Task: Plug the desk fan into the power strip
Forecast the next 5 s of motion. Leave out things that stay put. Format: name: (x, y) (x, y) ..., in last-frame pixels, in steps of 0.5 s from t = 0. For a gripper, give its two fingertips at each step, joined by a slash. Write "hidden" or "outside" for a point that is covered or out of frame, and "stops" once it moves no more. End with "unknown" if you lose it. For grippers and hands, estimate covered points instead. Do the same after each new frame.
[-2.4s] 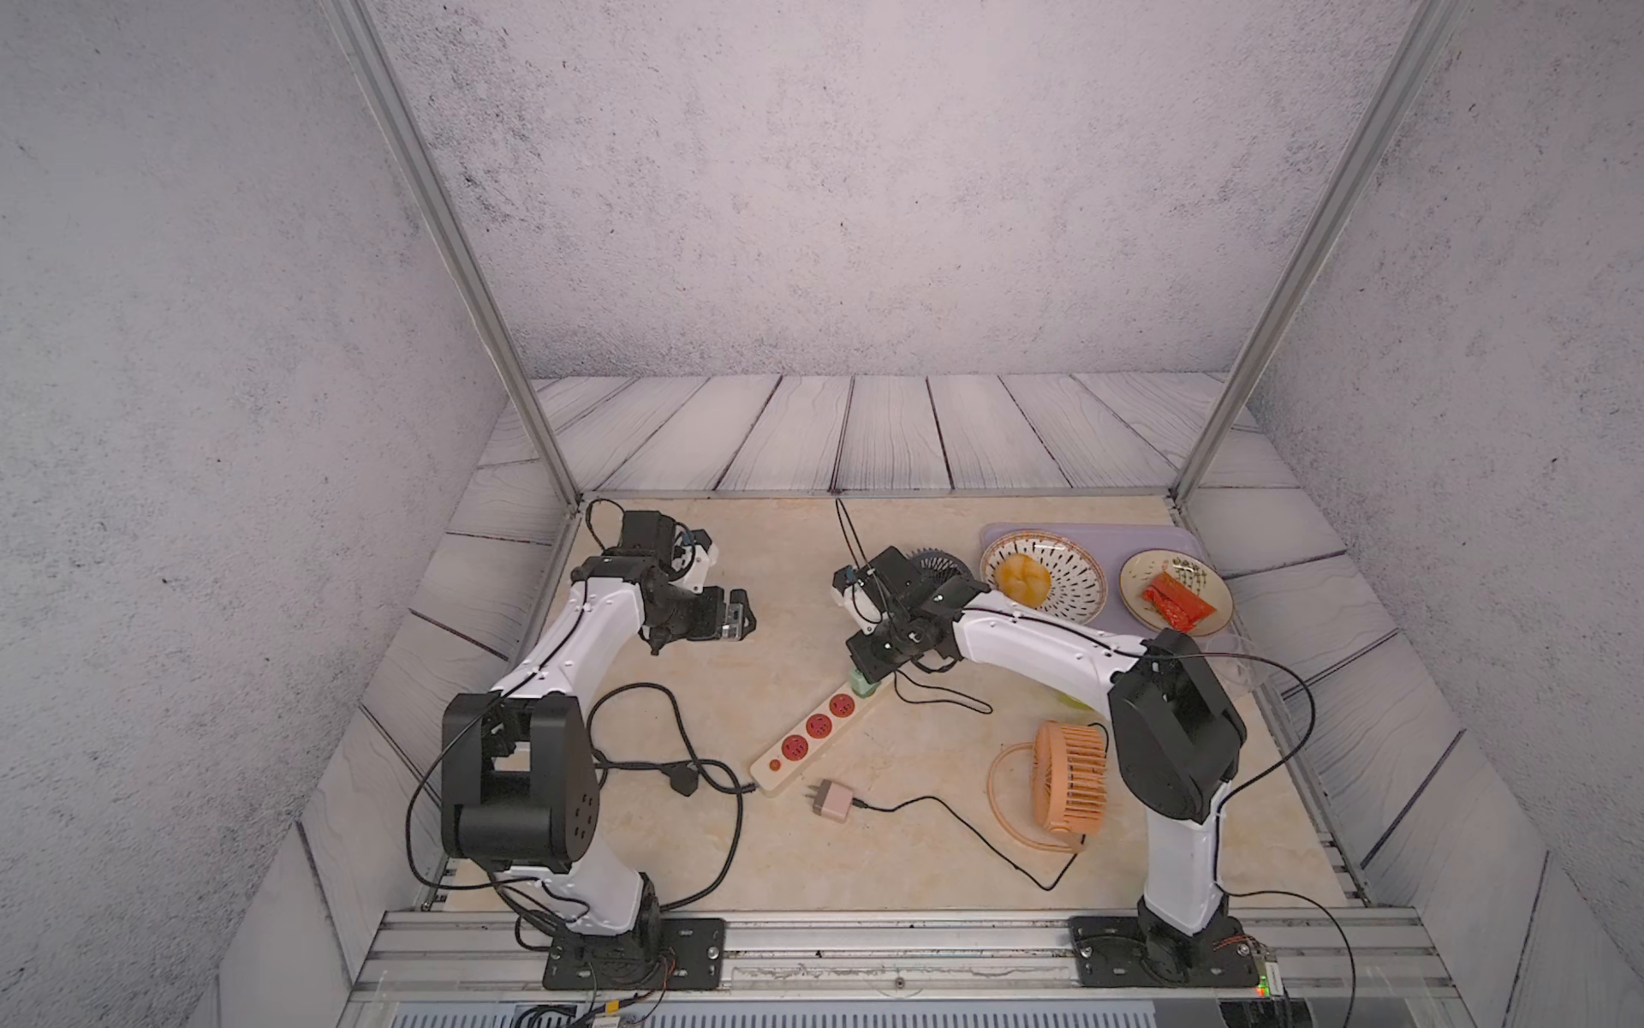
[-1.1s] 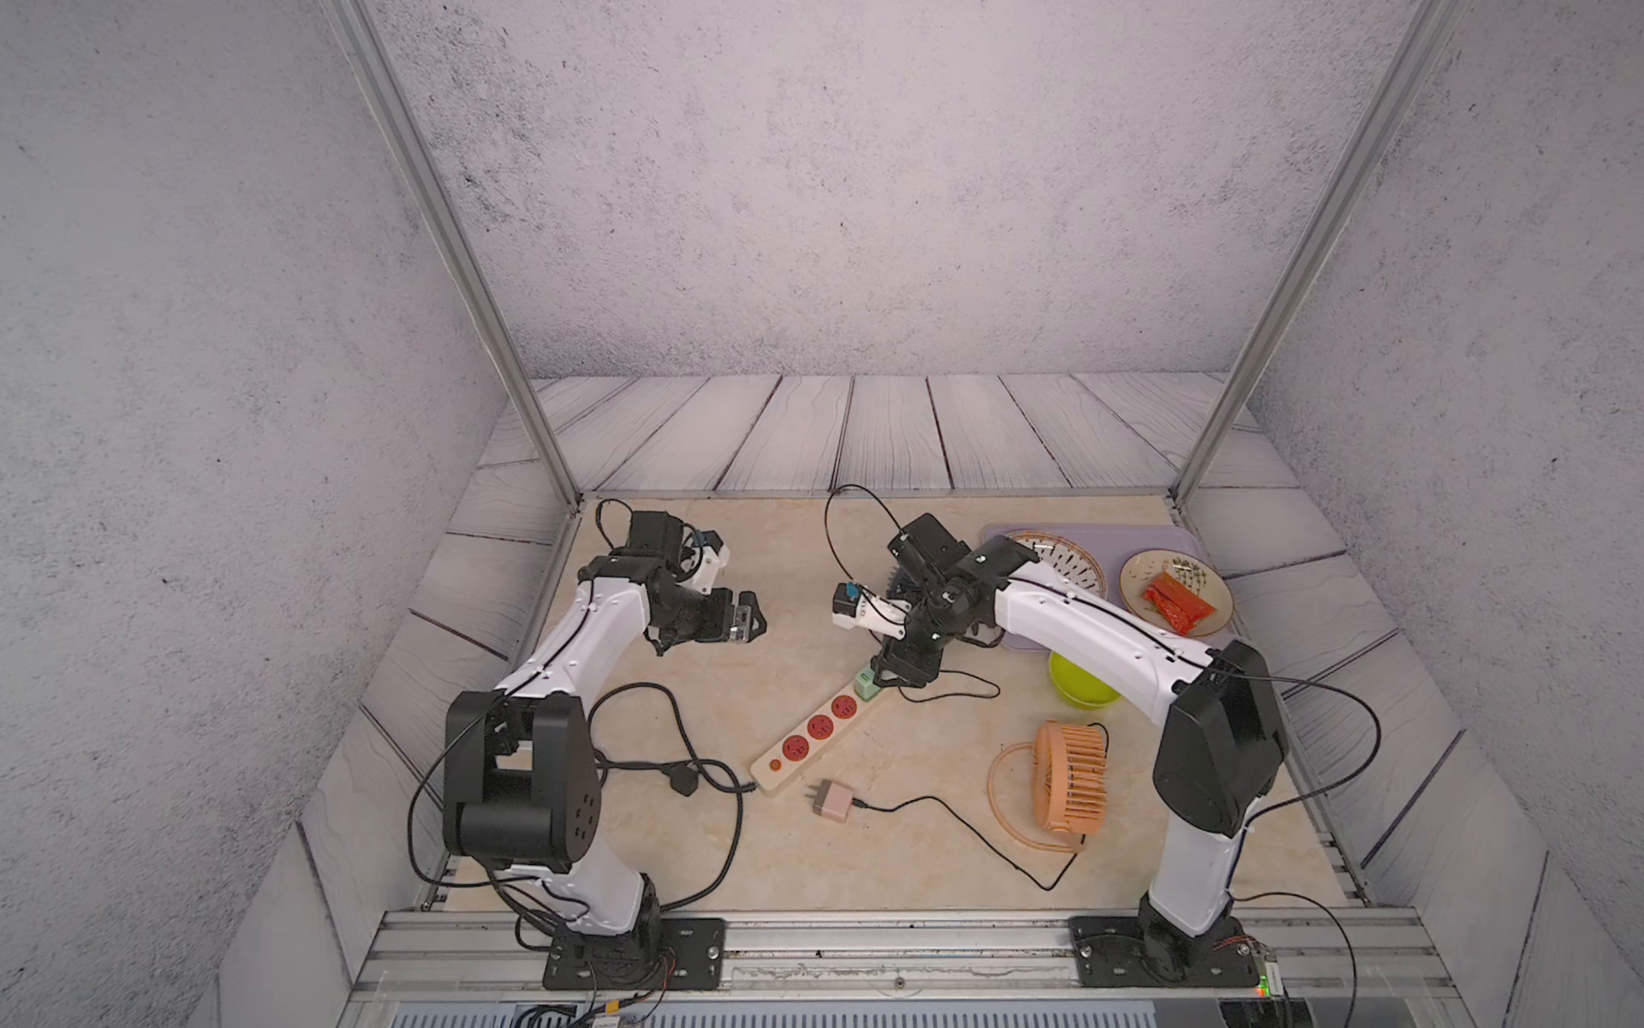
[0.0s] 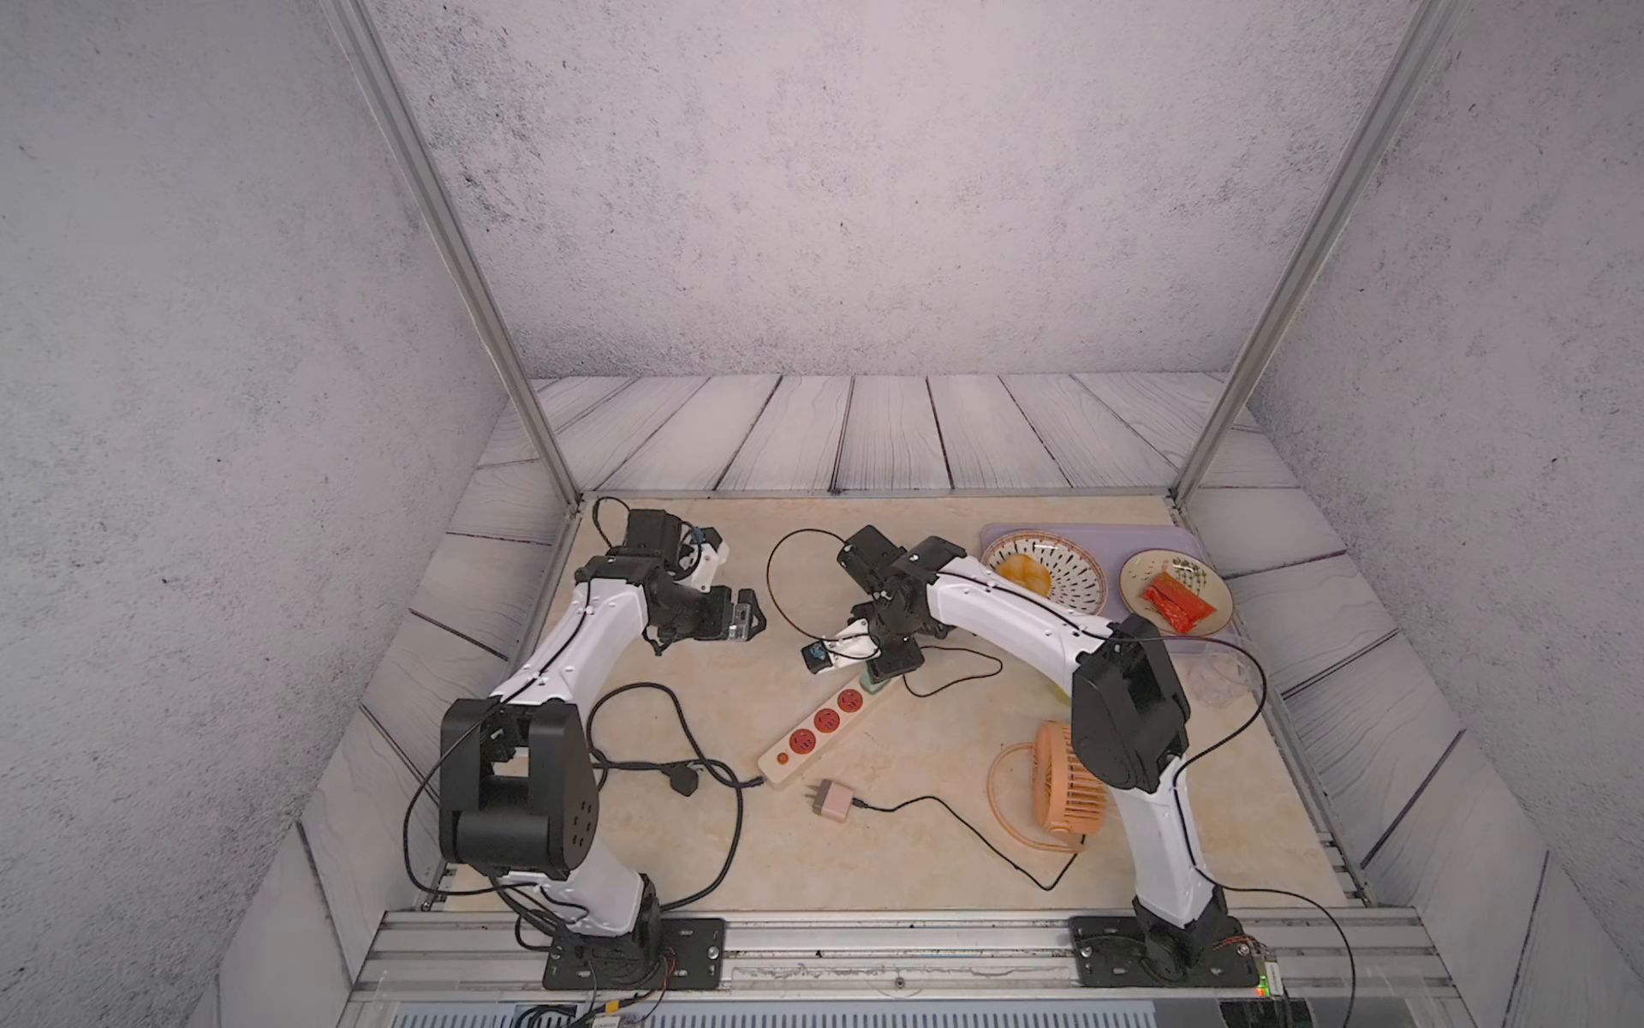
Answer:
robot's right gripper: (875, 681)/(861, 649) (883, 687)/(874, 668) (889, 703)/(887, 691) (893, 714)/(892, 702) (893, 715)/(892, 702) (892, 715)/(891, 703) (894, 709)/(892, 697) (892, 714)/(891, 702) (891, 718)/(888, 688) (893, 724)/(886, 659) (907, 676)/(921, 604)

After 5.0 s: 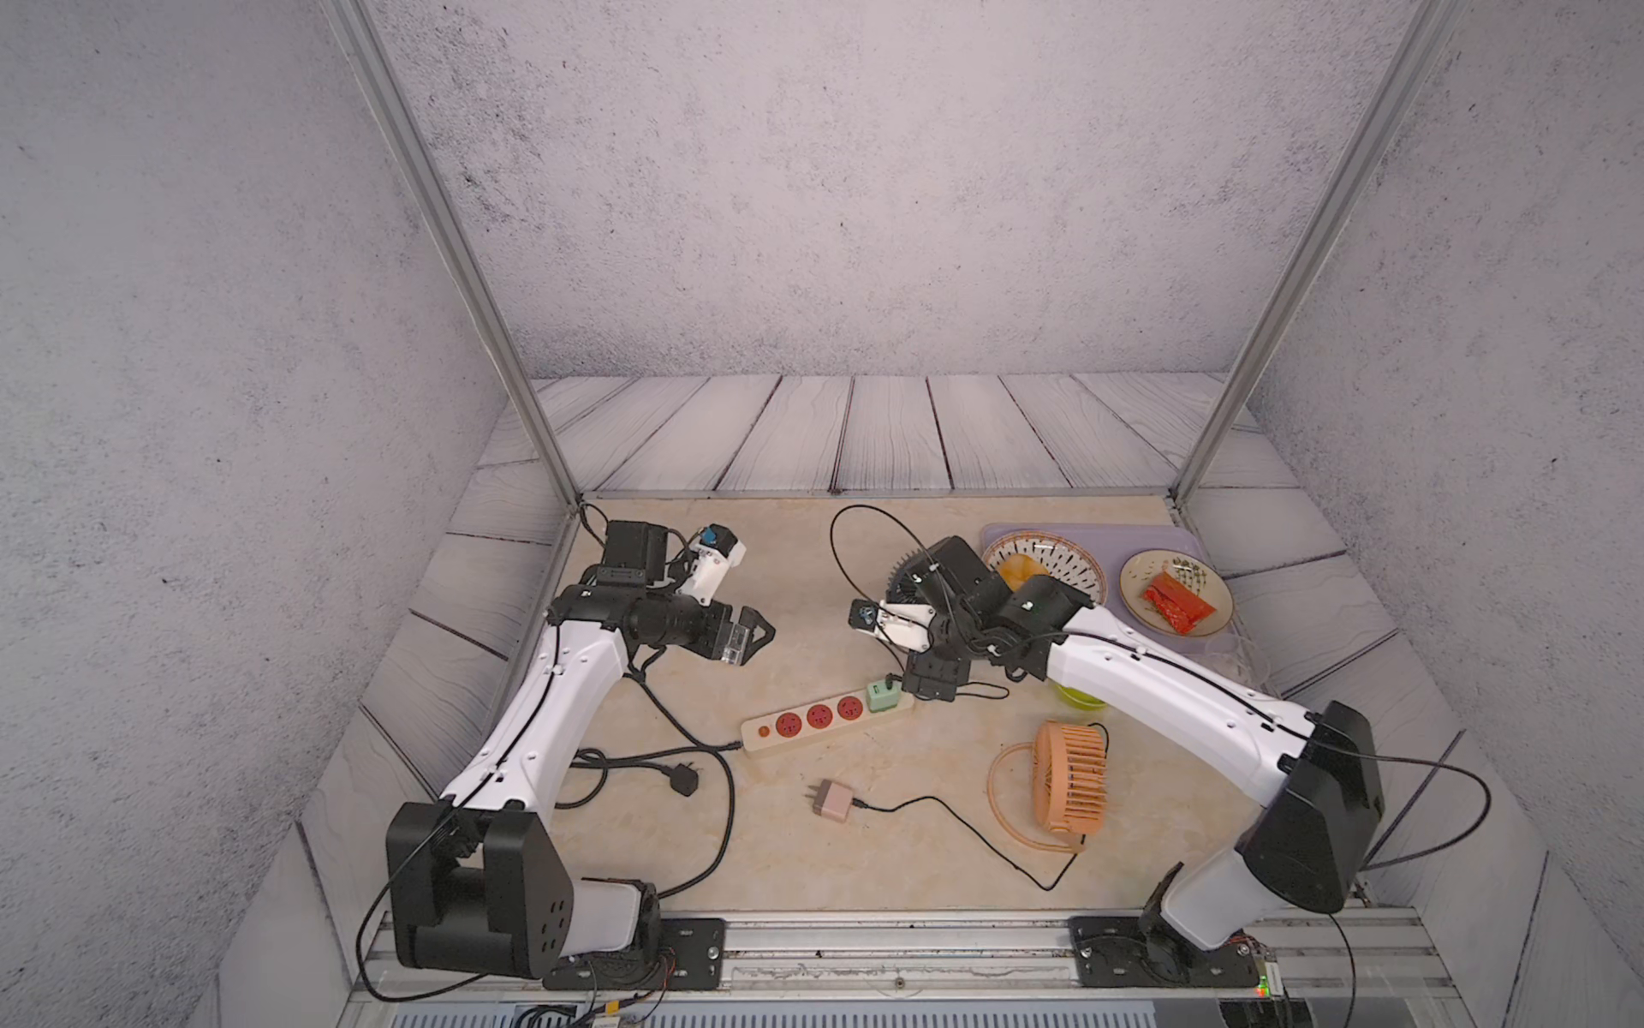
pink plug adapter: (835, 799) (835, 799) (835, 799) (835, 799) (835, 801) (852, 781) (881, 747) (910, 713) (925, 705) stops
robot's left gripper: (722, 613)/(773, 634) (792, 666)/(813, 729) (806, 744)/(794, 815) (828, 766)/(805, 824) (830, 777)/(811, 820) (832, 783)/(821, 813) (869, 738)/(863, 772) (907, 693)/(904, 729) (919, 705)/(915, 740) stops
robot's right gripper: (907, 676)/(921, 604) (966, 649)/(1018, 594) (1016, 657)/(1086, 625) (1032, 664)/(1105, 637) (1036, 674)/(1109, 649) (1037, 675)/(1109, 651) (1014, 687)/(1077, 649) (961, 735)/(988, 678) (950, 733)/(968, 676) (939, 739)/(945, 696) (933, 740)/(934, 712)

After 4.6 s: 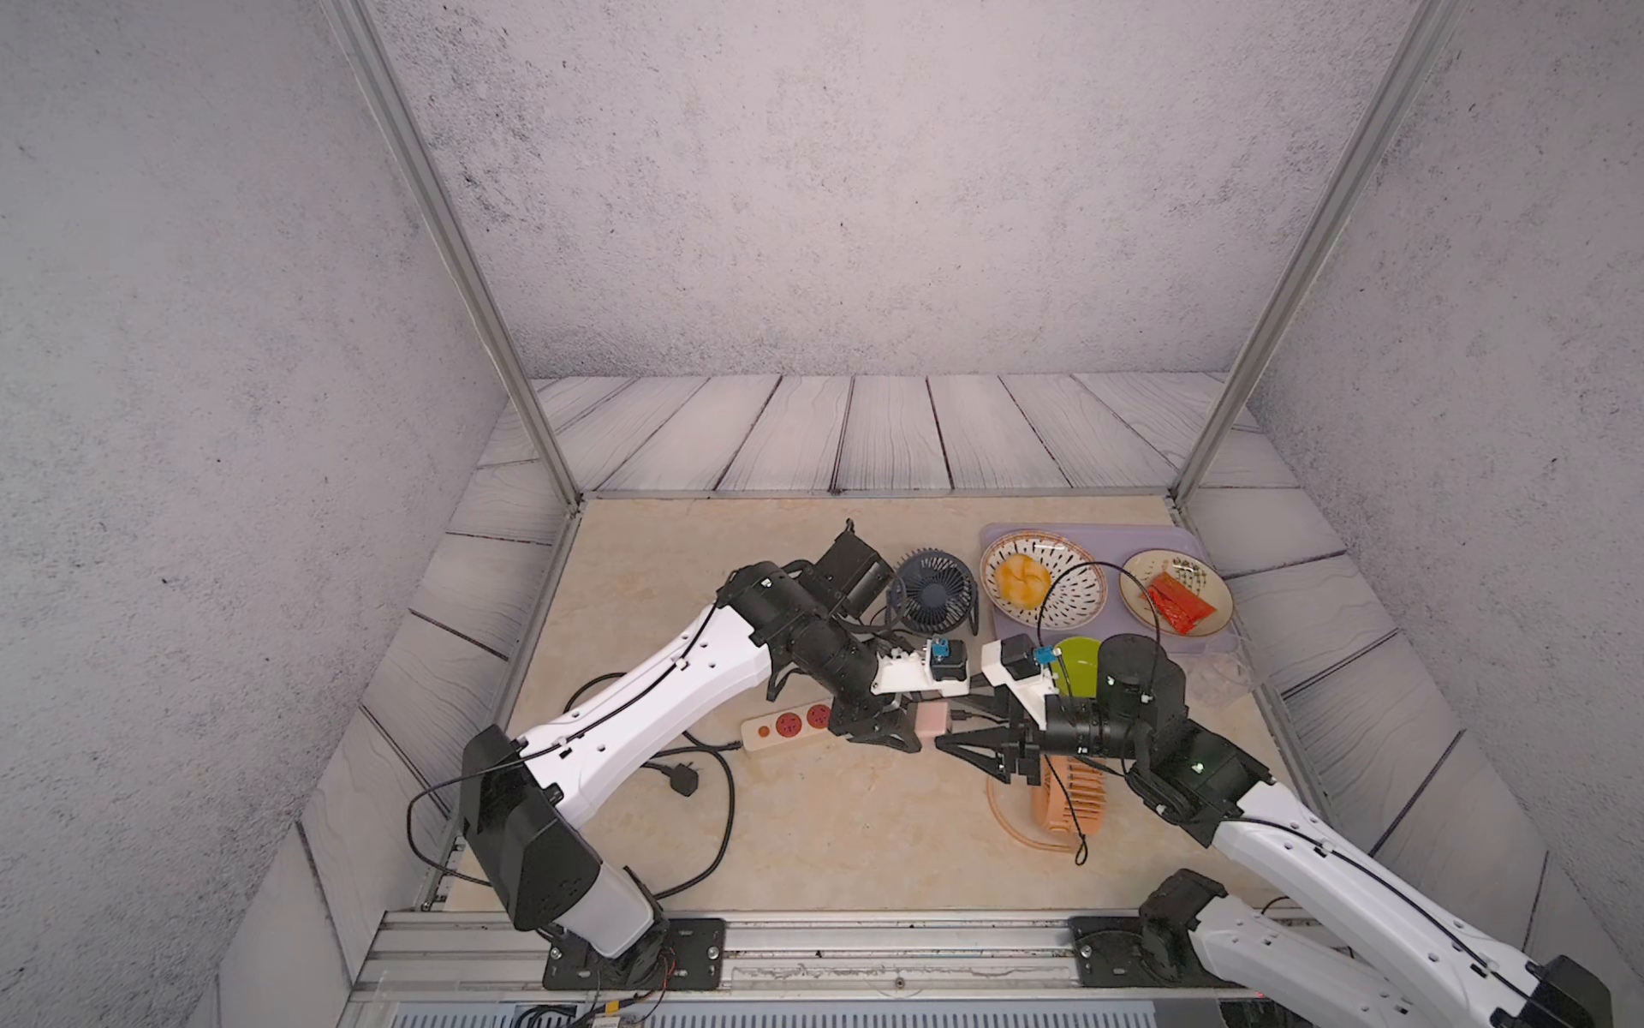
pink plug adapter: (930, 717) (930, 717) (936, 711) (943, 704) (958, 693) (971, 695) (965, 705) (941, 714) (899, 720) (847, 726) (823, 718)
robot's left gripper: (920, 712)/(916, 747) (919, 713)/(916, 748) (919, 714)/(917, 748) (890, 671)/(896, 733) (760, 630)/(810, 654) (737, 648)/(788, 647) (759, 674)/(804, 659) (770, 694)/(810, 669) (771, 727)/(810, 695) (726, 694)/(768, 663) (641, 660)/(691, 630)
robot's right gripper: (937, 742)/(941, 698) (933, 740)/(934, 712) (934, 738)/(935, 716) (944, 722)/(950, 701) (953, 708)/(963, 690) (967, 710)/(979, 695) (961, 711)/(973, 699) (951, 712)/(963, 703) (894, 724)/(907, 715) (833, 729)/(851, 721) (812, 719)/(831, 712)

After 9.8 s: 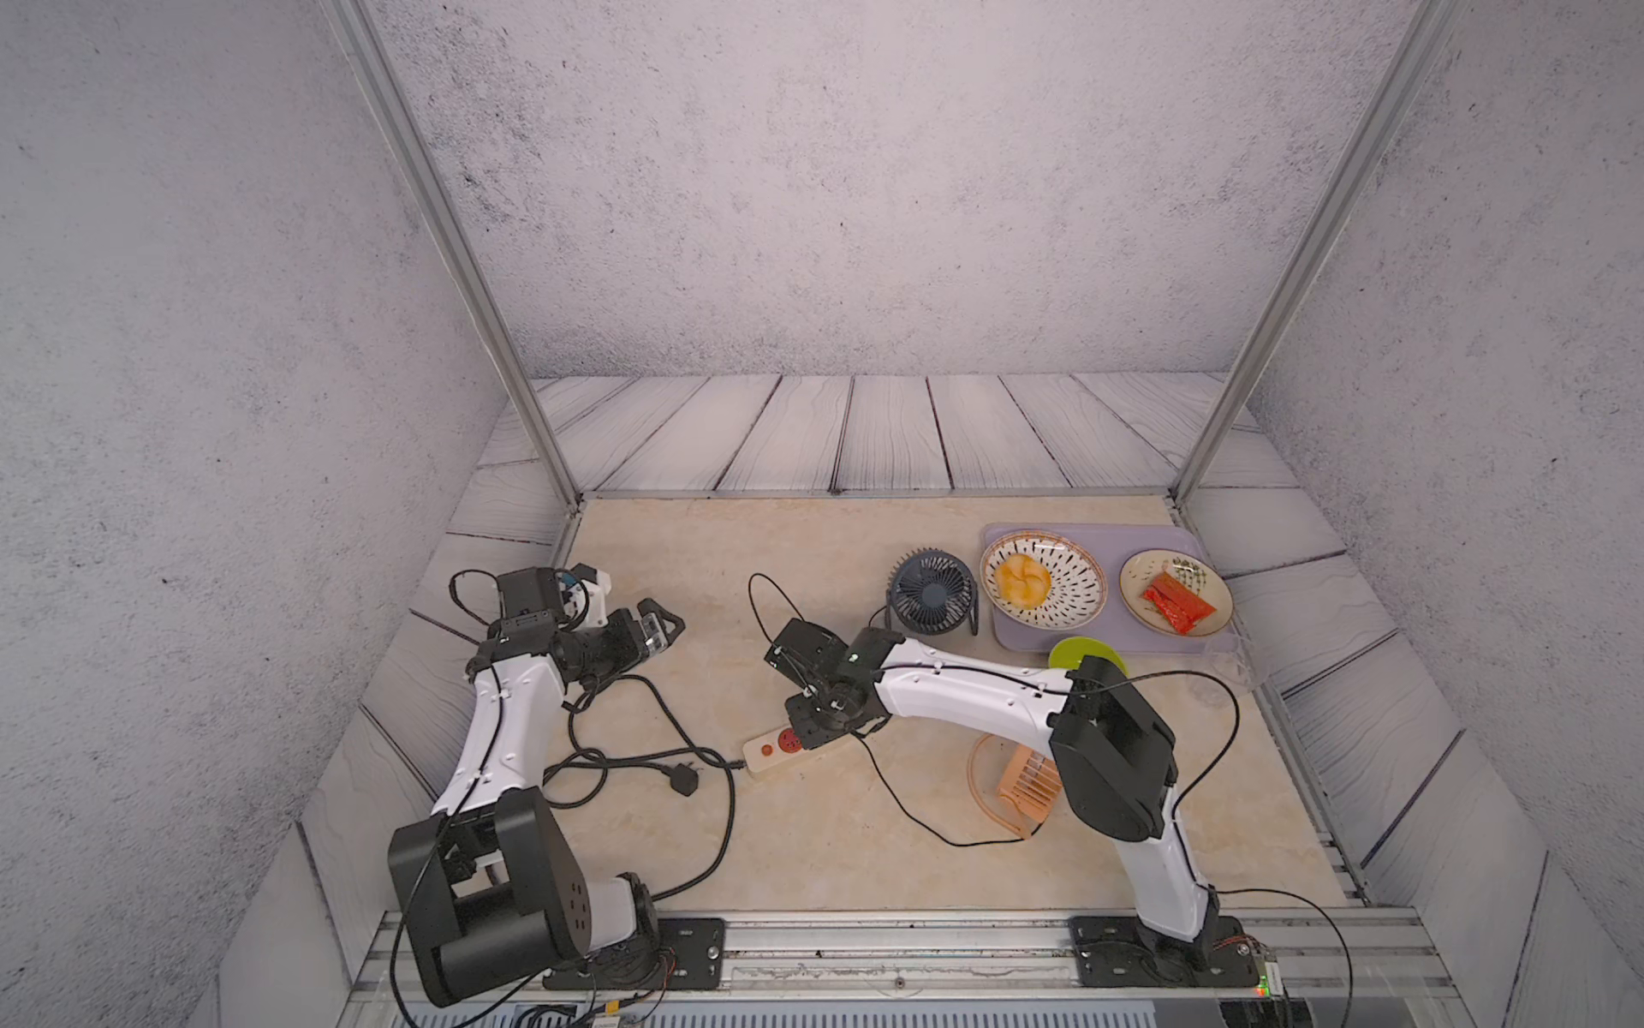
robot's left gripper: (634, 657)/(681, 625) (631, 659)/(679, 627) (627, 637)/(681, 619) (653, 636)/(708, 633) (656, 630)/(714, 634) (650, 630)/(710, 635) (638, 624)/(700, 625) stops
robot's right gripper: (803, 740)/(827, 729) (792, 766)/(827, 744) (794, 731)/(842, 703) (799, 674)/(855, 643) (914, 626)/(979, 603) (1028, 626)/(1099, 608) (1086, 624)/(1160, 621) (1109, 636)/(1182, 646) (1100, 637)/(1169, 648) (1089, 631)/(1155, 640) (1083, 618)/(1147, 625)

